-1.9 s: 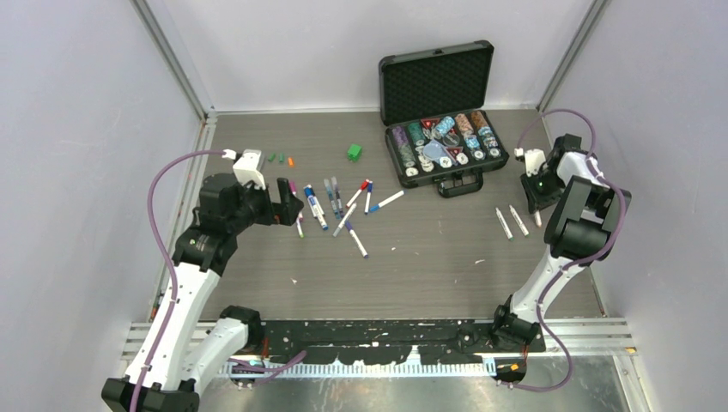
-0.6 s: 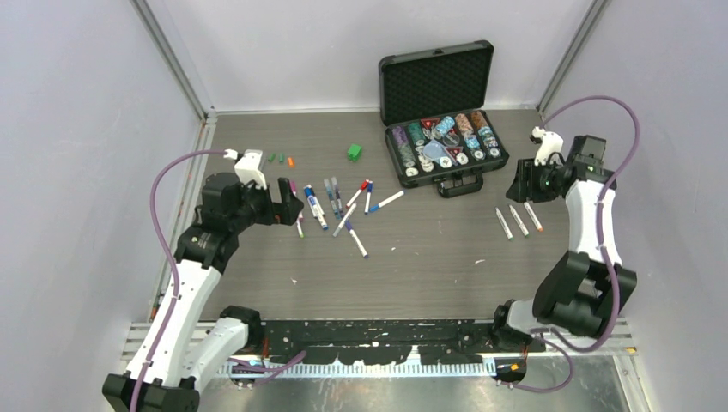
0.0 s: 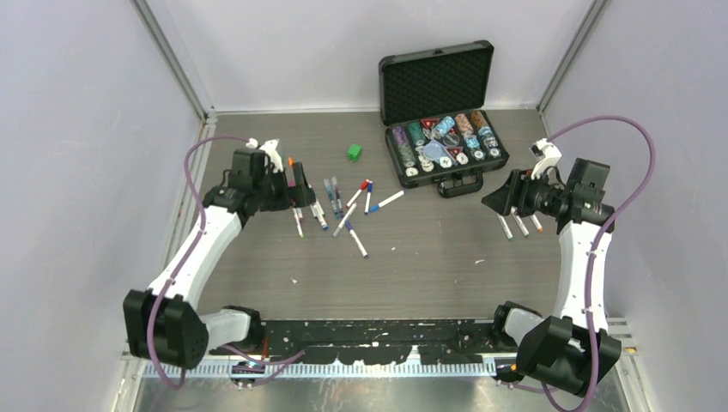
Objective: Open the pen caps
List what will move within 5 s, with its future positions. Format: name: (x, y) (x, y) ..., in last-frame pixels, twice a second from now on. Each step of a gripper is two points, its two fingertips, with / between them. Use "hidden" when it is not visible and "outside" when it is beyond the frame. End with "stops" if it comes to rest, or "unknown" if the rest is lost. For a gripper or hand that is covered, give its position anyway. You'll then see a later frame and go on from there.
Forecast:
white pen with lime end: (297, 219) (297, 219) (297, 219) (297, 219) (297, 219) (298, 220) (296, 216) (331, 213) (393, 214) (419, 214) (421, 209)
lime green pen cap: hidden hidden hidden hidden hidden hidden hidden hidden (391, 188) (418, 188) (418, 183)
robot's left gripper: (287, 202)/(314, 198) (283, 209)/(304, 201) (290, 213)/(305, 208) (294, 220)/(303, 217) (297, 223)/(304, 221) (296, 226)/(302, 225) (296, 227)/(297, 226) (321, 223)/(322, 222) (396, 224)/(397, 225) (421, 223)/(421, 223) (423, 217)/(424, 217)
robot's right gripper: (484, 199)/(499, 196) (482, 201)/(497, 198) (482, 201)/(497, 198) (482, 201)/(497, 198) (482, 201)/(497, 198) (481, 201)/(496, 198) (480, 201)/(494, 198) (458, 206)/(468, 202) (432, 200)/(436, 200) (422, 199)/(425, 197) (417, 207)/(418, 205)

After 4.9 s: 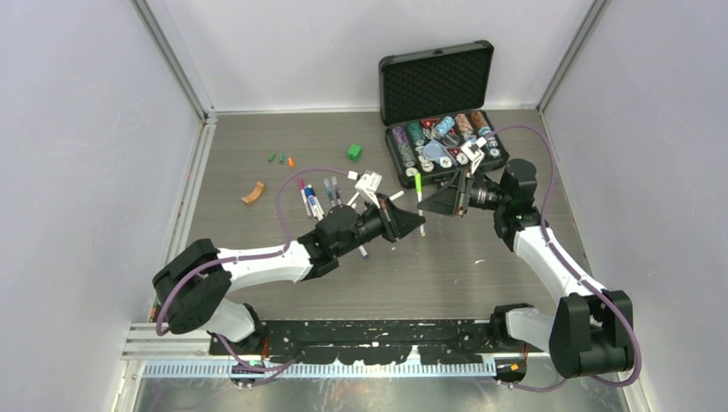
white pen with lime end: (421, 209) (424, 208) (426, 216) (429, 224) stops
lime green pen cap: (417, 183) (421, 181) (419, 190) (420, 200) (421, 203) (421, 205) (421, 205) (421, 205) (421, 205) (422, 206) (411, 198)
robot's left gripper: (422, 217)/(423, 218) (425, 216)/(427, 216) (403, 216)/(422, 227) (381, 207)/(403, 214) (385, 206)/(411, 202) (384, 208)/(411, 200) (394, 205)/(418, 198) (409, 204)/(424, 199) (416, 204)/(426, 201) (422, 203)/(426, 201) (416, 201)/(418, 200)
robot's right gripper: (418, 205)/(419, 204) (416, 208)/(416, 208) (419, 217)/(419, 217) (422, 227)/(423, 226) stops

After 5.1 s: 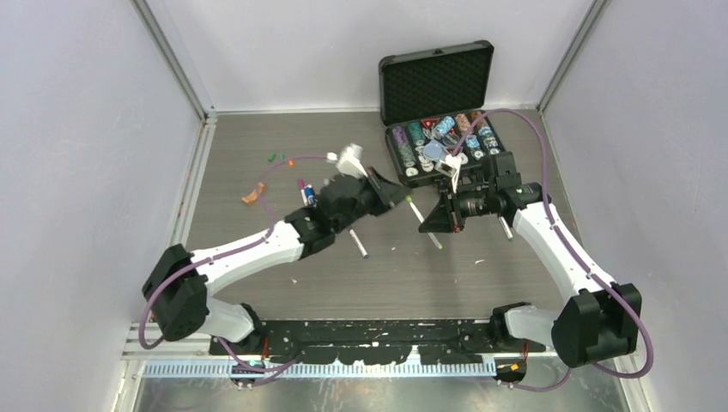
white pen with lime end: (425, 225) (431, 234) (441, 229) (444, 228) (446, 227) (447, 226) (447, 226) (457, 221) (490, 211) (549, 213) (553, 203)
lime green pen cap: (406, 195) (320, 135) (299, 148) (300, 153) (301, 158) stops
robot's left gripper: (405, 188)/(406, 187) (319, 127)/(320, 126) (298, 143)/(300, 142) (300, 149)/(302, 148) (302, 157)/(304, 157) (300, 159)/(303, 159) (298, 161)/(302, 160) (299, 159)/(304, 157) (288, 132)/(306, 128) (275, 183)/(300, 179) (277, 203)/(301, 200)
robot's right gripper: (420, 228)/(421, 227) (425, 237)/(426, 236) (436, 231)/(437, 230) (440, 229)/(441, 228) (442, 228)/(442, 227) (442, 228)/(443, 227) (442, 228)/(443, 227) (443, 228)/(443, 226) (486, 208)/(488, 207) (546, 214)/(548, 213) (553, 205)/(555, 205)

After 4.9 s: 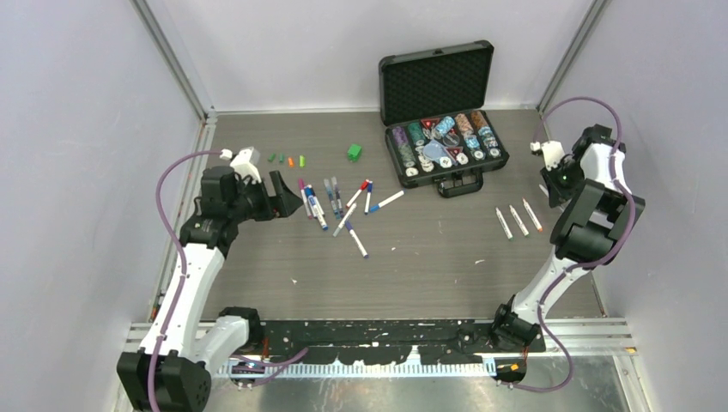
robot's left gripper: (277, 203)/(301, 200) (281, 208)/(306, 207) (282, 209)/(307, 209) (282, 209)/(307, 209) (282, 209)/(307, 209) (281, 208)/(309, 208) (299, 216)/(321, 210) (307, 239)/(331, 234) (315, 216)/(334, 213) (316, 210)/(332, 205) (335, 226)/(349, 223)
robot's right gripper: (554, 205)/(555, 204) (544, 207)/(546, 206) (546, 206)/(548, 205) (546, 209)/(549, 207) (546, 210)/(551, 208) (541, 198)/(548, 196) (494, 193)/(502, 191) (467, 205)/(477, 202) stops

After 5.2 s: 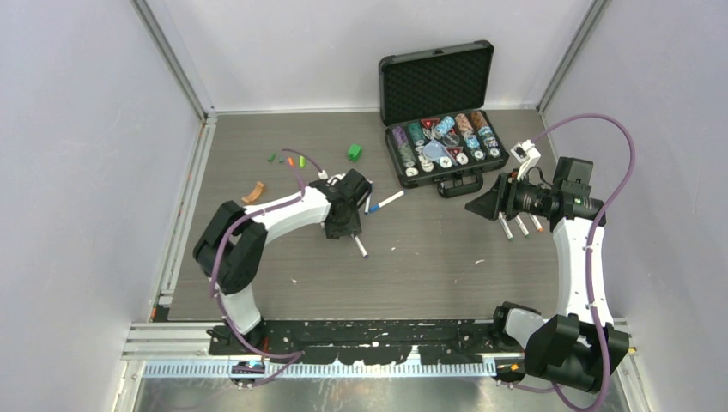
white marker with purple end: (358, 242) (361, 241) (359, 243) (358, 244) (372, 234) (403, 220) (414, 213) (417, 211) (418, 211) (421, 217) (421, 220)
purple marker cap: hidden hidden hidden hidden hidden (396, 197) (406, 190) (409, 189) (411, 188) (409, 196) (409, 200)
robot's left gripper: (339, 236)/(353, 234) (346, 237)/(359, 234) (349, 238)/(360, 235) (356, 235)/(357, 234) (368, 220)/(369, 220) (402, 209)/(402, 209) (410, 202)/(411, 202) (414, 201)/(415, 201) (404, 202)/(418, 195) (398, 190)/(411, 185) (404, 195)/(414, 191)
robot's right gripper: (467, 205)/(477, 201) (467, 205)/(477, 201) (467, 205)/(477, 201) (467, 206)/(477, 202) (442, 219)/(449, 214) (412, 217)/(416, 217) (409, 221)/(415, 221) (409, 221)/(411, 221) (410, 220)/(411, 220) (414, 230)/(415, 230) (414, 232)/(414, 231)

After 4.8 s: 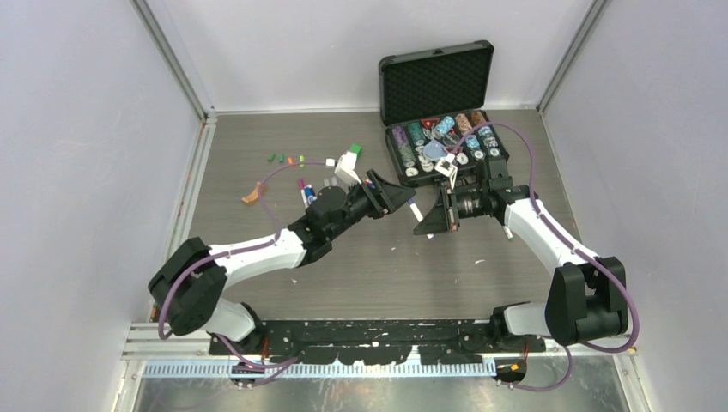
white marker with purple end: (421, 220) (421, 222) (414, 220) (414, 226) (420, 230) (426, 227) (428, 227) (428, 228) (429, 228) (453, 217) (525, 198)
purple marker cap: (408, 199) (409, 200) (383, 173) (339, 144) (314, 139) (314, 153) (313, 158) stops
robot's left gripper: (401, 194)/(413, 190) (411, 193)/(414, 192) (404, 187)/(405, 186) (321, 113)/(322, 112) (311, 133)/(313, 132) (314, 157)/(317, 157) (313, 157)/(316, 157) (309, 160)/(314, 159) (308, 158)/(315, 158) (312, 145)/(320, 143) (276, 161)/(304, 159)
robot's right gripper: (414, 232)/(414, 231) (413, 233)/(414, 232) (410, 230)/(411, 229) (409, 245)/(409, 244) (421, 243)/(422, 240) (426, 240)/(427, 238) (427, 240)/(428, 238) (427, 241)/(428, 239) (427, 241)/(428, 239) (443, 229)/(445, 226) (528, 208)/(532, 206)

